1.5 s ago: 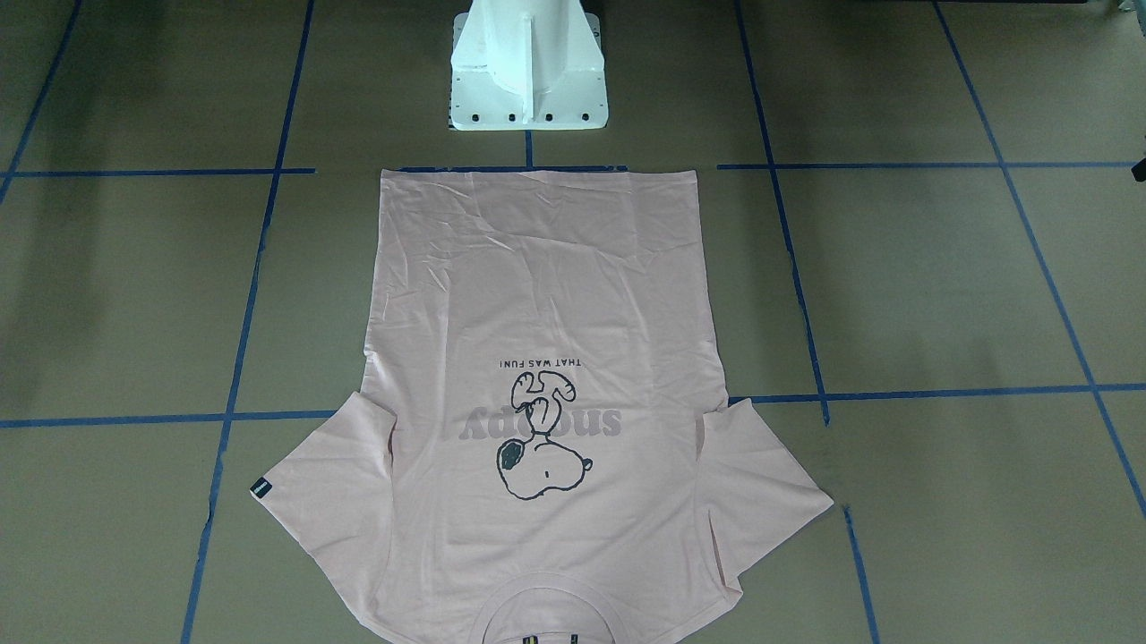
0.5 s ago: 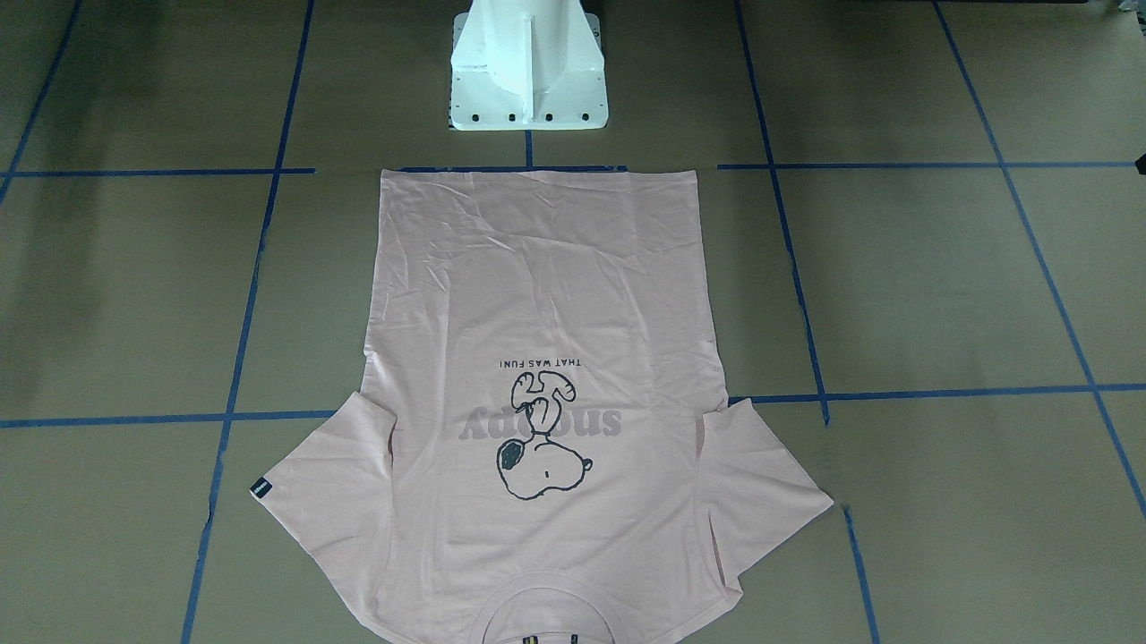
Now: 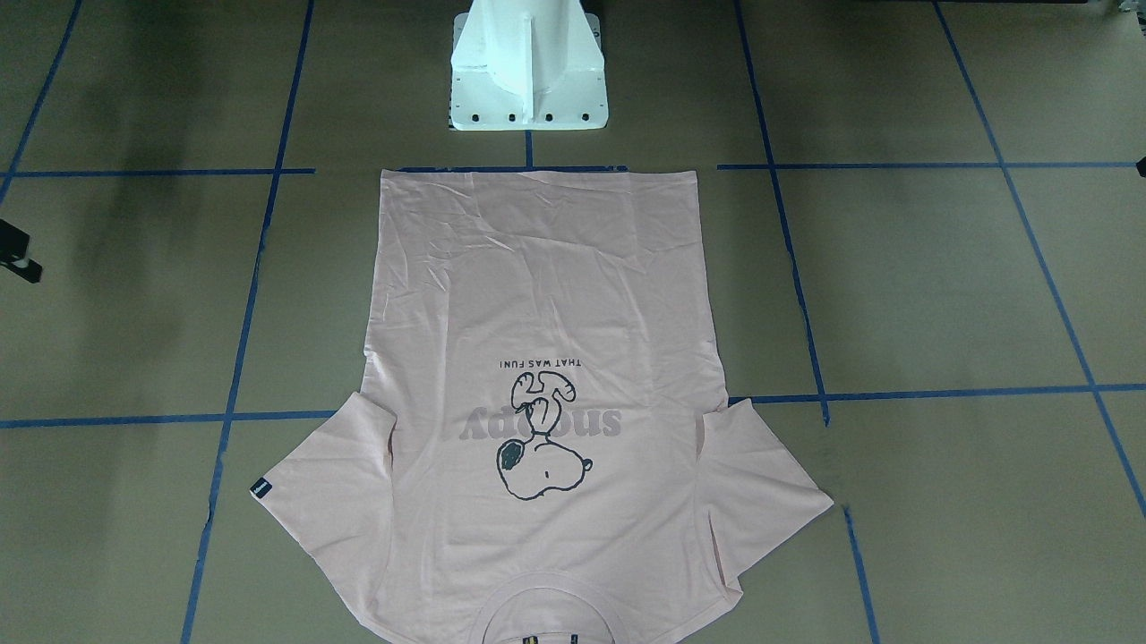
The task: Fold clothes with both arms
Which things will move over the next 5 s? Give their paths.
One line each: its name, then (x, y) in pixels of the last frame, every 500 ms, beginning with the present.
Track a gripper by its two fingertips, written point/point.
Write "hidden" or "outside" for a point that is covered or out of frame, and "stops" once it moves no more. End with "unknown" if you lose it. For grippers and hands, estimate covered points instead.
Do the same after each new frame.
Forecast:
robot's right gripper: (33, 277)/outside (227, 351)/(157, 351) (305, 417)/(246, 406) (294, 471)/(247, 458) (283, 494)/(241, 481) (279, 498)/(242, 486) (274, 497)/(245, 488) (263, 494)/(262, 493) (322, 498)/(321, 497) (405, 503)/(402, 502) (460, 501)/(413, 493)

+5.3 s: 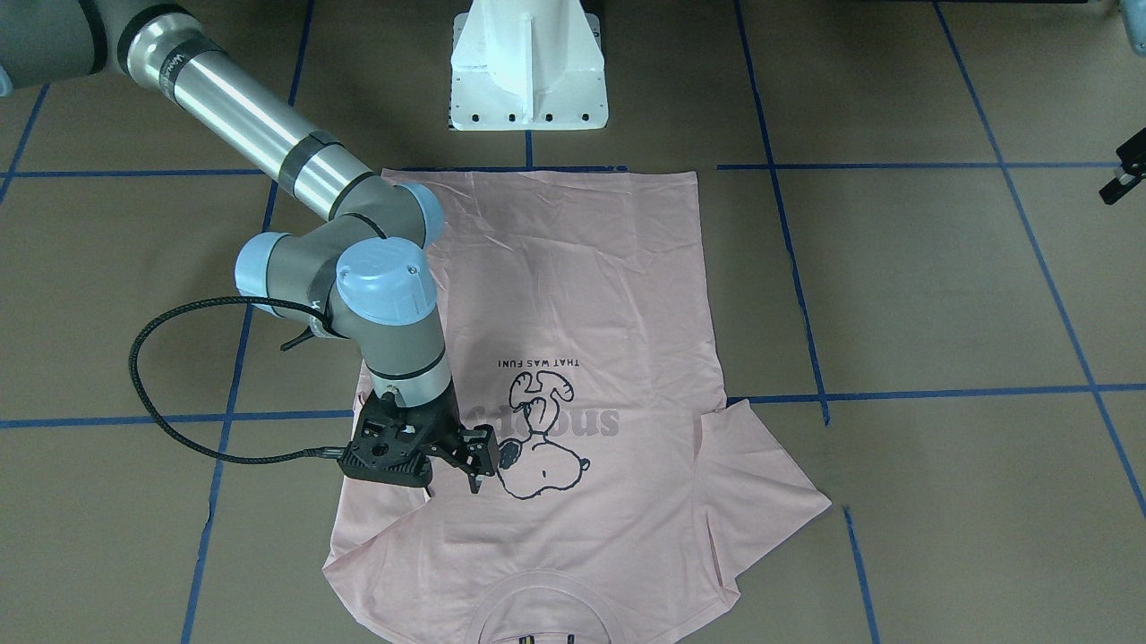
robot's left gripper: (1144, 241)/(1080, 220) (978, 333)/(914, 320) (892, 444)/(828, 441) (850, 495)/(795, 493) (840, 505)/(797, 503) (832, 513)/(803, 512) (833, 515)/(807, 514) (802, 516)/(801, 516) (703, 498)/(703, 498) (665, 532)/(664, 532) (678, 491)/(643, 491)
robot's right gripper: (468, 480)/(399, 471) (334, 408)/(269, 404) (244, 344)/(182, 345) (232, 334)/(171, 335) (233, 337)/(172, 337) (235, 339)/(174, 339) (239, 340)/(178, 340) (242, 341)/(181, 341) (243, 342)/(182, 342) (244, 345)/(183, 345) (278, 341)/(216, 340)

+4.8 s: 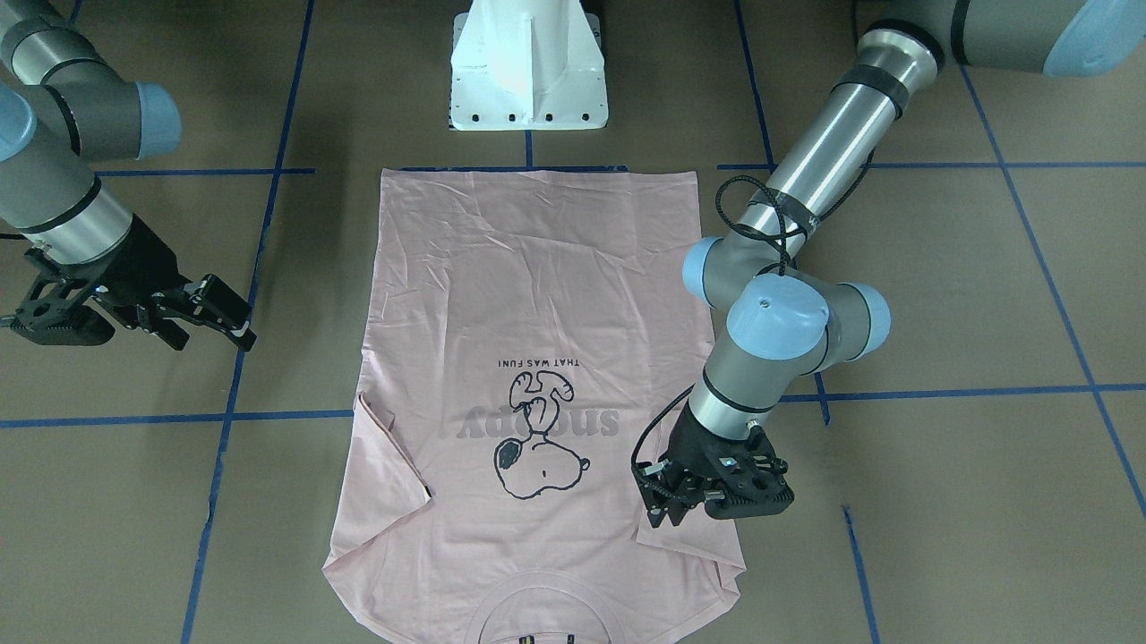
robot's left gripper: (662, 526)/(657, 526) (685, 439)/(629, 436) (694, 360)/(638, 353) (696, 355)/(641, 348) (693, 352)/(638, 346) (691, 352)/(637, 345) (685, 346)/(631, 340) (690, 274)/(644, 269) (703, 201)/(662, 206) (714, 186)/(675, 197) (706, 188)/(680, 196)
robot's right gripper: (250, 346)/(188, 346) (343, 316)/(286, 311) (431, 199)/(383, 188) (429, 177)/(390, 163) (420, 187)/(384, 172) (410, 191)/(381, 178) (399, 183)/(397, 182) (405, 172)/(404, 172) stops

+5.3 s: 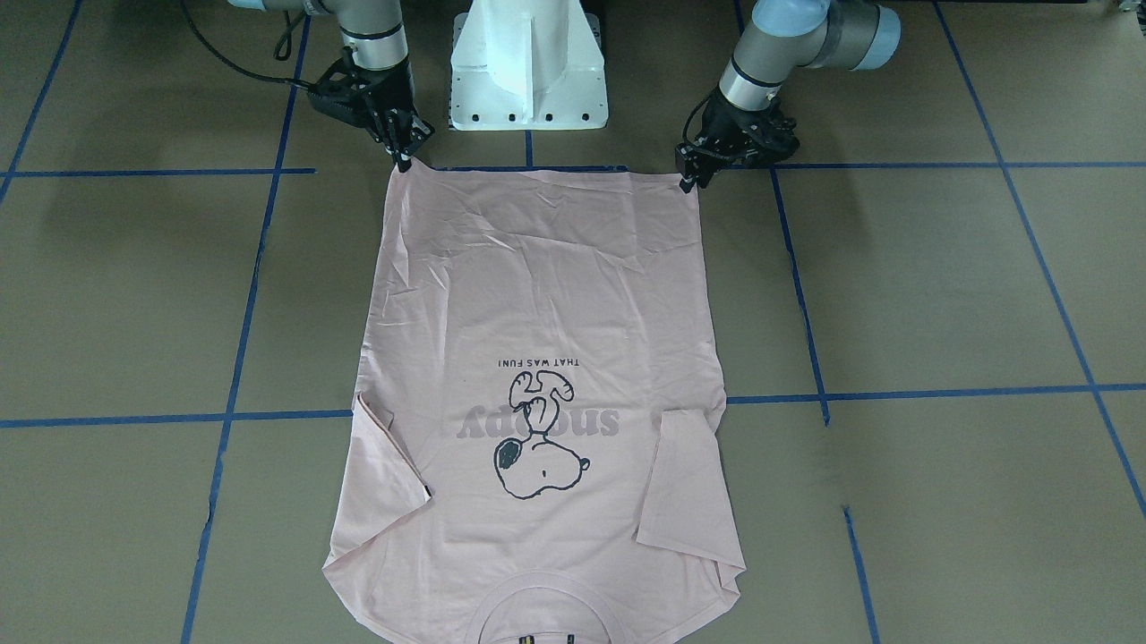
pink Snoopy T-shirt: (539, 424) (540, 421) (540, 417) (541, 412) (542, 400) (542, 388) (548, 410) (551, 422) (554, 430) stops
robot's left gripper: (699, 189)/(683, 193) (700, 184)/(680, 190) (689, 181)/(685, 182) (671, 140)/(670, 141) (648, 89)/(647, 90) (641, 157)/(640, 157) (685, 264)/(684, 264) (731, 376)/(730, 376) (762, 430)/(761, 431) (772, 462)/(771, 462) (774, 467)/(773, 467)
robot's right gripper: (405, 171)/(404, 171) (406, 171)/(405, 171) (406, 171)/(405, 171) (388, 156)/(387, 156) (360, 118)/(359, 118) (389, 223)/(388, 223) (367, 353)/(366, 352) (354, 463)/(353, 463) (363, 499)/(361, 498) (361, 513)/(360, 512) (365, 520)/(363, 519)

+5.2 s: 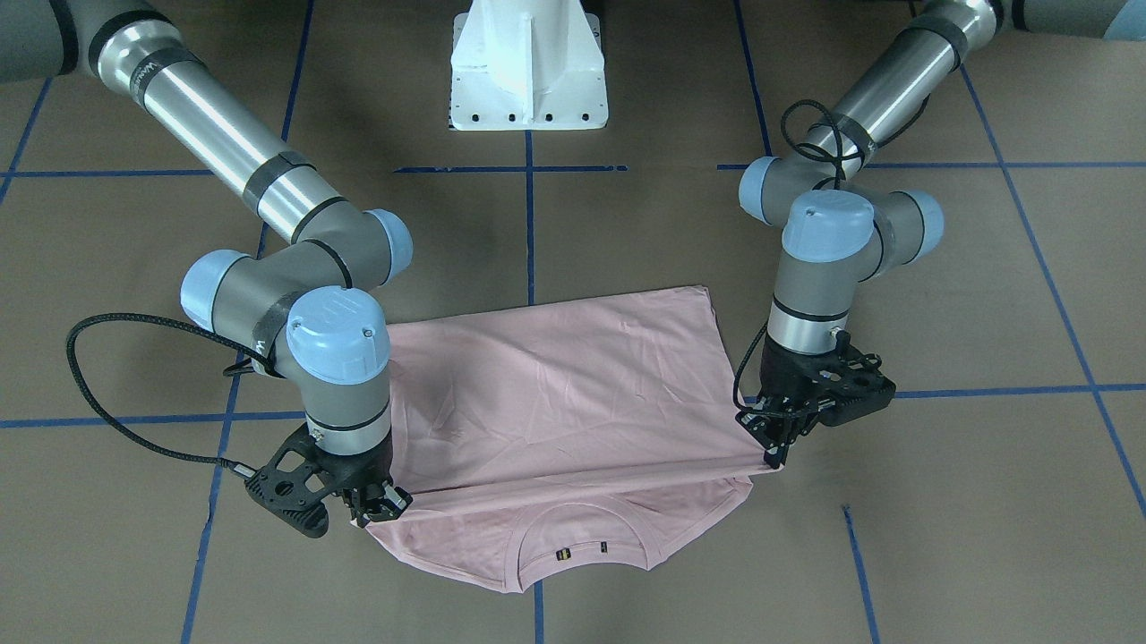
pink Snoopy T-shirt: (559, 435) (558, 434) (557, 433) (557, 433) (557, 433) (557, 433) (557, 433) (557, 433) (525, 380) (490, 322) (462, 274)
robot's left gripper: (773, 468)/(772, 468) (770, 467)/(769, 468) (779, 461)/(754, 467) (778, 419)/(741, 425) (775, 403)/(739, 409) (772, 401)/(736, 407) (772, 401)/(736, 407) (773, 401)/(737, 407) (772, 401)/(736, 407) (760, 394)/(725, 400) (705, 345)/(669, 348)
robot's right gripper: (365, 522)/(364, 521) (373, 518)/(370, 516) (388, 527)/(348, 505) (379, 451)/(321, 426) (392, 352)/(347, 329) (390, 344)/(348, 321) (387, 345)/(350, 324) (374, 340)/(367, 336) (368, 318)/(367, 317) (358, 191)/(357, 191) (386, 98)/(385, 98)

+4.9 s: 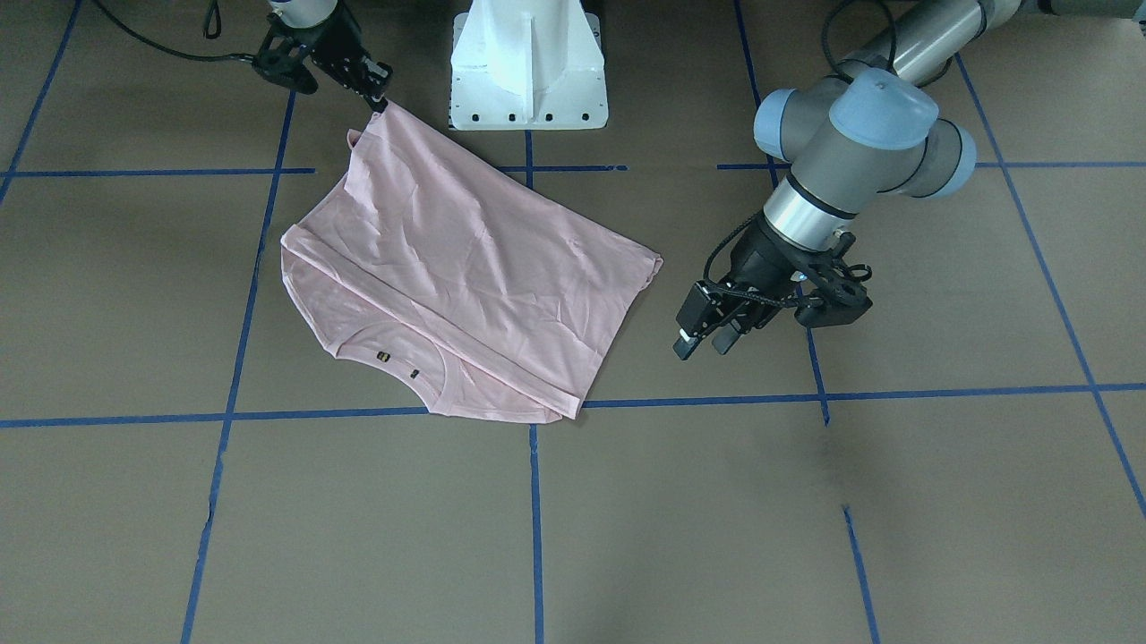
pink Snoopy T-shirt: (462, 276) (460, 268) (459, 261) (458, 258) (458, 258) (458, 258) (458, 258) (476, 276) (500, 300) (516, 320) (526, 336)
robot's left gripper: (717, 357)/(681, 360) (674, 292)/(630, 290) (649, 233)/(605, 241) (642, 225)/(601, 239) (651, 229)/(613, 244) (651, 235)/(618, 249) (649, 239)/(621, 251) (638, 255)/(638, 255) (670, 313)/(669, 314) (671, 451)/(670, 451) (682, 473)/(666, 480)
robot's right gripper: (382, 112)/(382, 111) (396, 85)/(383, 81) (371, 129)/(331, 113) (338, 170)/(298, 153) (337, 183)/(297, 165) (337, 186)/(297, 168) (337, 188)/(296, 170) (340, 188)/(299, 170) (349, 190)/(308, 172) (365, 186)/(324, 170) (422, 178)/(379, 165)

